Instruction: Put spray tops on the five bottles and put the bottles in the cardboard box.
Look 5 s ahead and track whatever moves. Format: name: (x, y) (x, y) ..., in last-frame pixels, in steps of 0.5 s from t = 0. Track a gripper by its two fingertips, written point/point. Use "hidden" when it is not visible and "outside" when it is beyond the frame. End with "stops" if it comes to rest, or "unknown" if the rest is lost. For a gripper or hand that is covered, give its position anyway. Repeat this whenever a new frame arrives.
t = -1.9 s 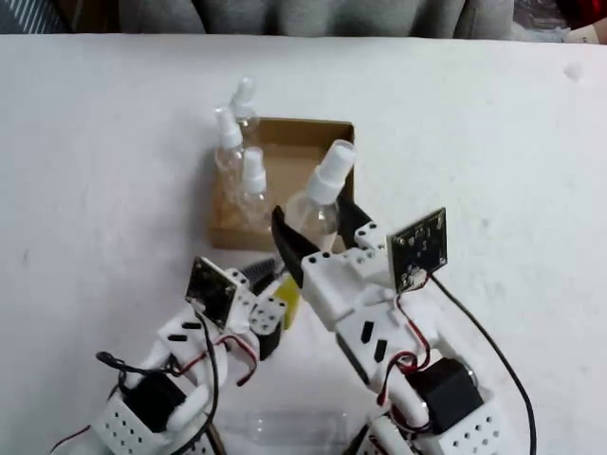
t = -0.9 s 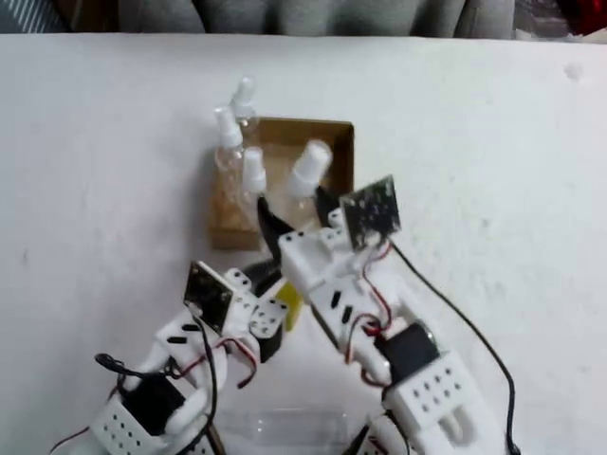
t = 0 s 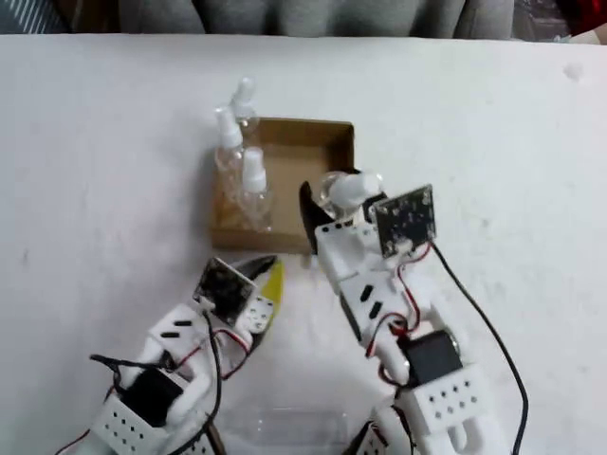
tall clear spray bottle: (341, 194) (340, 162) (332, 142) (334, 137) (334, 137) (334, 137) (334, 137) (335, 137) stops
left gripper: (275, 256)/(282, 261) (187, 256)/(195, 259) (173, 249)/(181, 250) (173, 249)/(181, 250) (173, 249)/(181, 250) (173, 249)/(181, 250) (173, 249)/(181, 250) (168, 249)/(175, 249) stops
right gripper: (305, 182)/(344, 170) (310, 149)/(348, 141) (307, 127)/(344, 122) (314, 119)/(349, 116) (313, 118)/(348, 115) (313, 117)/(348, 115) (312, 117)/(347, 114) (318, 123)/(350, 119) (319, 138)/(366, 129) (318, 142)/(376, 131) (317, 144)/(376, 132)

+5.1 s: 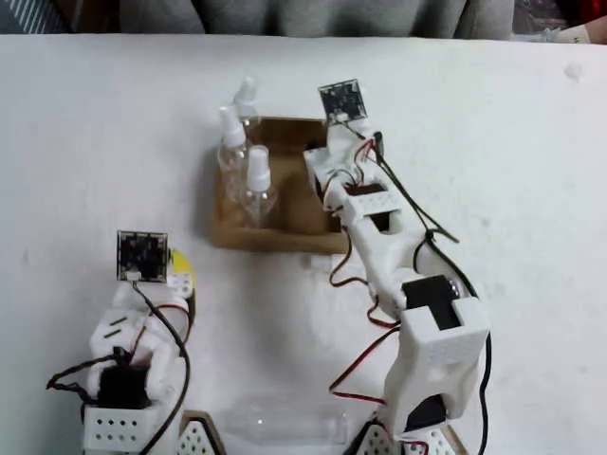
tall clear spray bottle: (339, 140) (339, 140) (340, 141) (341, 140) (342, 136) (342, 135) (338, 138) (331, 144) (319, 148) stops
right gripper: (317, 144)/(377, 133) (316, 146)/(376, 134) (314, 154)/(374, 140) (316, 155)/(378, 141) (318, 152)/(381, 139) (319, 150)/(383, 138) (321, 148)/(385, 137) (322, 147)/(387, 136) (350, 170)/(411, 158) (360, 196)/(406, 186) (347, 209)/(374, 202)

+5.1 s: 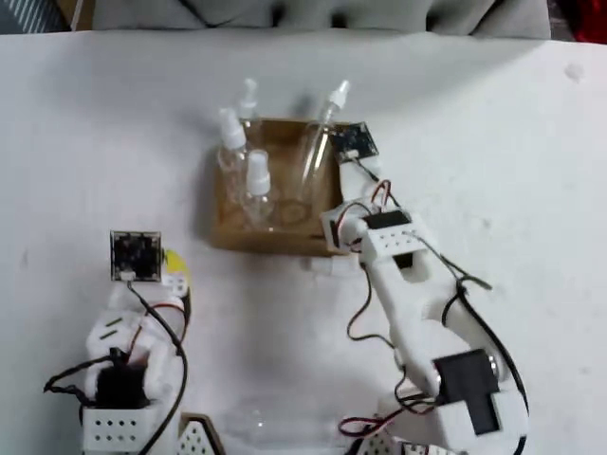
tall clear spray bottle: (316, 149) (316, 150) (321, 150) (327, 150) stops
cardboard box: (284, 187) (284, 187) (292, 189) (300, 191) stops
clear spray bottle: (249, 125) (249, 125) (255, 129) (260, 132) stops
clear spray bottle: (234, 157) (234, 157) (241, 162) (248, 167) stops
clear spray bottle: (260, 193) (259, 193) (268, 197) (276, 200) stops
right gripper: (343, 211)/(367, 205) (350, 212)/(366, 209) (359, 211)/(375, 209) (369, 211)/(383, 209) (384, 192)/(399, 190) (400, 169)/(415, 168) (376, 117)/(389, 118) (363, 93)/(376, 96) (393, 129)/(404, 131) (406, 182)/(417, 182) (391, 219)/(401, 219)

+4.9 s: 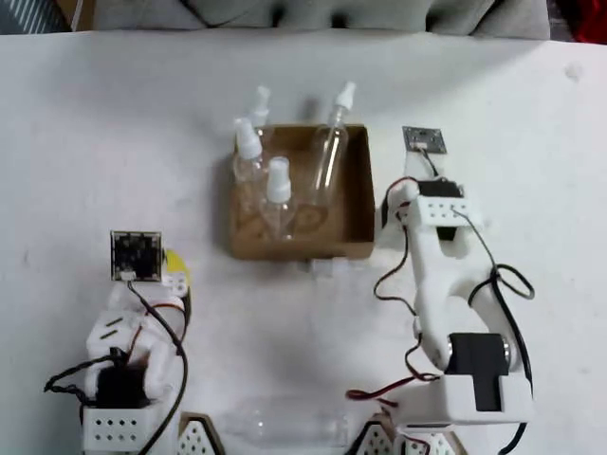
tall clear spray bottle: (329, 150) (327, 151) (322, 158) (320, 163) (321, 165) (322, 165) (322, 165) (322, 164) (322, 162) (322, 166) (322, 168)
cardboard box: (303, 191) (294, 190) (286, 191) (281, 192) stops
clear spray bottle: (261, 133) (258, 128) (260, 122) stops
clear spray bottle: (249, 168) (243, 159) (240, 149) (238, 143) stops
clear spray bottle: (278, 201) (266, 197) (250, 190) (240, 186) stops
white spray top with tube: (335, 267) (336, 270) (333, 280) (333, 290) stops
right gripper: (396, 218)/(406, 218) (371, 225)/(382, 224) (347, 229)/(357, 227) (333, 232)/(344, 229) (357, 202)/(369, 201) (364, 147)/(380, 148) (359, 125)/(378, 130) (359, 128)/(381, 138) (354, 128)/(376, 140) (338, 128)/(364, 139) (327, 131)/(355, 140)

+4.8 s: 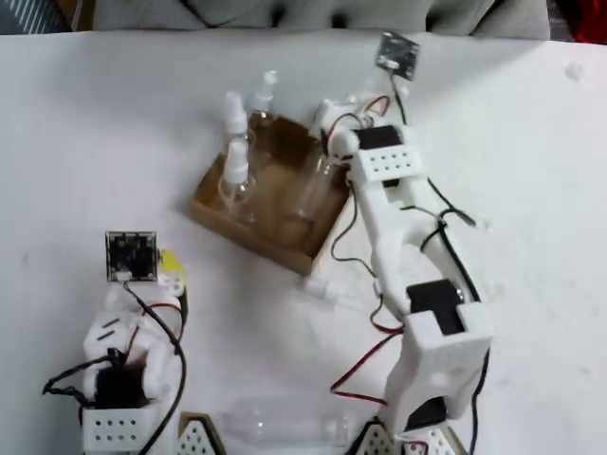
tall clear spray bottle: (322, 168) (323, 168) (323, 167) (323, 166) (324, 166) (325, 167) (326, 168) (321, 175) (312, 187) (306, 197) (309, 203)
right gripper: (329, 128)/(358, 138) (324, 135)/(352, 143) (323, 138)/(351, 146) (324, 138)/(351, 146) (324, 137)/(350, 143) (323, 133)/(349, 139) (323, 130)/(348, 134) (315, 138)/(340, 141) (302, 152)/(328, 154) (291, 165)/(319, 165) (289, 170)/(323, 168)

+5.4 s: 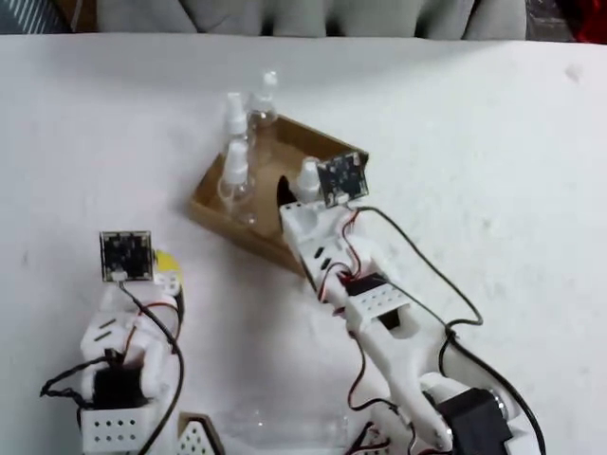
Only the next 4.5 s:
right gripper: (283, 176)/(323, 171) (285, 176)/(328, 170) (286, 175)/(333, 170) (294, 182)/(340, 172) (342, 194)/(365, 180) (375, 199)/(384, 201) (375, 178)/(384, 180) (375, 158)/(385, 159) (374, 142)/(385, 143) (374, 146)/(384, 147)

